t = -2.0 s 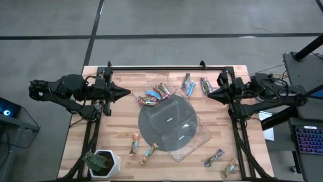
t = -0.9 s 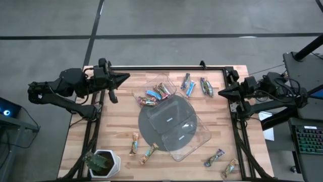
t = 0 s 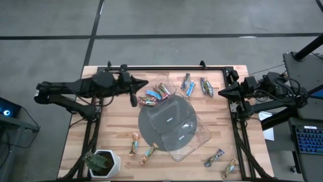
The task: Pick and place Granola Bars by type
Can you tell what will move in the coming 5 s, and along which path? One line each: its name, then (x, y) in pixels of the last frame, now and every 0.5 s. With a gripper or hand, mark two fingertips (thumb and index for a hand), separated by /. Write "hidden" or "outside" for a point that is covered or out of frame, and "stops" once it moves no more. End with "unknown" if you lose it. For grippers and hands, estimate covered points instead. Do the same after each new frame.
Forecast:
robot's left gripper: (148, 81)/(148, 81) (159, 65)/(159, 65) (170, 62)/(171, 64) (177, 58)/(181, 65) (178, 56)/(183, 62) (184, 59)/(189, 64) (183, 66)/(188, 70) (188, 65)/(191, 68) (183, 61)/(183, 61) (157, 77)/(157, 77) (153, 82)/(153, 82)
robot's right gripper: (218, 93)/(218, 93) (218, 93)/(218, 93) (218, 93)/(218, 93) (218, 93)/(218, 93) (214, 91)/(214, 91) (213, 91)/(213, 91) (212, 93)/(212, 93) (212, 89)/(212, 89) (211, 85)/(211, 85) (211, 85)/(211, 85) (208, 86)/(208, 86)

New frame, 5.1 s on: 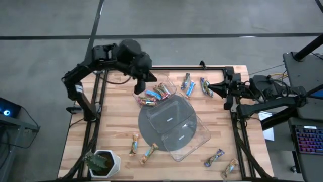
human hand: outside outside outside outside outside (206, 181)/(208, 176) (200, 181)/(200, 171) (196, 179)/(196, 169) (195, 178)/(195, 168) (195, 176)/(194, 166) (195, 176)/(194, 165)
robot's left gripper: (155, 80)/(155, 80) (149, 77)/(149, 77) (142, 78)/(142, 78) stops
robot's right gripper: (208, 86)/(208, 86) (208, 80)/(208, 80) (210, 68)/(210, 68) (203, 69)/(206, 66) (191, 70)/(195, 64) (188, 74)/(187, 67) (187, 79)/(183, 73) (186, 82)/(182, 77) (189, 82)/(185, 77) (187, 81)/(183, 77) (188, 83)/(184, 79)

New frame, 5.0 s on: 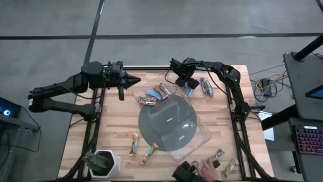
dark blue granola bar: (185, 81) (185, 81) hidden hidden hidden hidden (178, 112) stops
human hand: (195, 176)/(194, 165) (198, 177)/(199, 168) (204, 180)/(205, 171) outside outside outside outside outside outside outside outside
robot's right gripper: (188, 83)/(184, 79) (187, 82)/(186, 81) (187, 71)/(187, 70) (182, 77)/(182, 76) (176, 102)/(176, 101) (178, 107)/(179, 106) (179, 102)/(183, 98) (195, 87)/(199, 83) (207, 82)/(212, 79) (204, 87)/(213, 85) (203, 85)/(210, 83)

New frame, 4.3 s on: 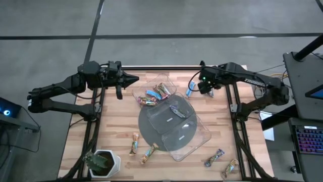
dark blue granola bar: (204, 86) (204, 86) (204, 86) (204, 86) (205, 87) (203, 86) (200, 82) (192, 85) hidden (168, 119) (168, 119)
robot's right gripper: (207, 87)/(215, 84) (202, 84)/(210, 83) (201, 87)/(208, 84) (199, 89)/(205, 86) (200, 88)/(205, 86) (202, 87)/(203, 87) (199, 78)/(200, 78) (191, 87)/(191, 86) (177, 105)/(178, 104) (171, 118)/(172, 115) (173, 116)/(175, 111)

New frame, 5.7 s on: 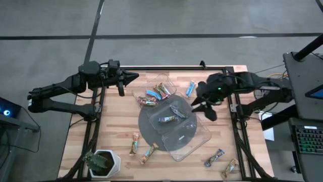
robot's left gripper: (139, 75)/(139, 75) (139, 75)/(139, 75) (139, 75)/(139, 75) (139, 76)/(139, 76) (139, 76)/(139, 76) (136, 80)/(136, 80) (133, 79)/(133, 79) stops
robot's right gripper: (192, 111)/(191, 106) (201, 122)/(200, 121) (209, 140)/(209, 140) (227, 161)/(227, 161) (223, 170)/(221, 168) (219, 173)/(214, 164) (224, 168)/(220, 160) (223, 163)/(220, 155) (221, 161)/(219, 154) (219, 160)/(215, 153) (217, 159)/(213, 153)

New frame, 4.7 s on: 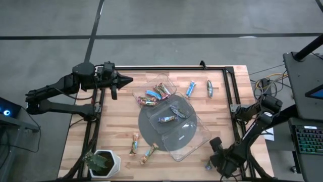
dark blue granola bar: (213, 160) (213, 160) (212, 161) (203, 145) (193, 129) (179, 119) (168, 117) stops
robot's left gripper: (133, 79)/(133, 79) (133, 79)/(133, 79) (133, 79)/(133, 79) (133, 80)/(133, 80) (133, 80)/(133, 80) (135, 80)/(135, 80) (135, 80)/(135, 80) (135, 80)/(135, 80) (135, 80)/(135, 80) (133, 84)/(133, 84) (134, 96)/(134, 96)
robot's right gripper: (218, 159)/(214, 152) (215, 159)/(213, 154) (214, 160)/(214, 160) (217, 162)/(217, 161) (192, 134)/(192, 134) (180, 109)/(180, 108) (174, 113)/(176, 111) (170, 111)/(172, 106) (175, 105)/(174, 102) (193, 99)/(193, 99) (201, 96)/(201, 96)

